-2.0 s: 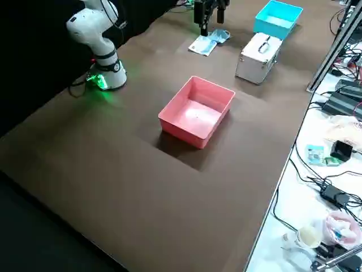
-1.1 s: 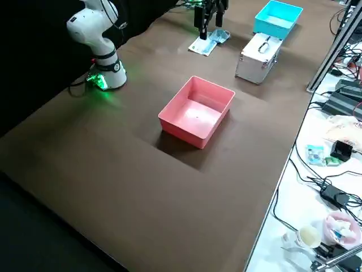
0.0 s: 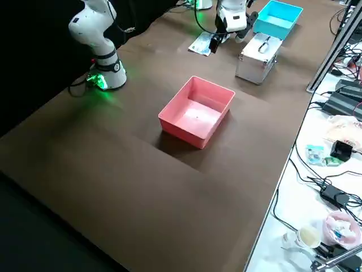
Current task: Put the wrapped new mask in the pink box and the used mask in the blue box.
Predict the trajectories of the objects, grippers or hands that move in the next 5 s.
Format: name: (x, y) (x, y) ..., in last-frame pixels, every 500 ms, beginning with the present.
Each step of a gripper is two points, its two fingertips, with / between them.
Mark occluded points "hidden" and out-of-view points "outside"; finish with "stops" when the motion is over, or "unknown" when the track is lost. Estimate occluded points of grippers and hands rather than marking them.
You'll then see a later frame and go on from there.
unwrapped blue face mask: (219, 36) hidden hidden hidden (220, 37) (230, 27) (243, 13) (252, 3) hidden hidden hidden
left gripper: (213, 53)/(226, 39) (209, 54)/(221, 41) (203, 55)/(216, 42) (196, 53)/(209, 42) (189, 52)/(202, 42) (187, 52)/(201, 42) (188, 53)/(202, 43) (189, 53)/(203, 44) (189, 53)/(204, 45) (194, 52)/(205, 46) (198, 51)/(206, 46)

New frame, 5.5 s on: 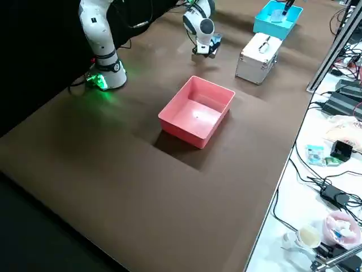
wrapped mask in plastic packet: (208, 46) hidden hidden hidden hidden (197, 113) stops
unwrapped blue face mask: (277, 16) (277, 19) (276, 23) stops
left gripper: (201, 50)/(206, 47) (204, 50)/(209, 48) (207, 51)/(211, 48) (208, 57)/(212, 54) (201, 84)/(206, 80) (194, 111)/(199, 106) (194, 107)/(202, 99) (196, 95)/(207, 83) (198, 83)/(212, 66) (202, 66)/(216, 48) (201, 61)/(214, 44)

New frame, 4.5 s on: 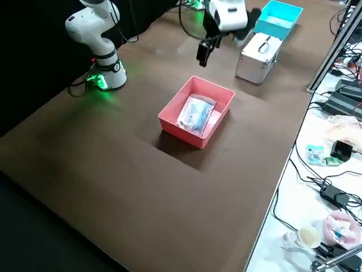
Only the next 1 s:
left gripper: (203, 66)/(216, 48) (201, 62)/(214, 44) (199, 57)/(212, 41)

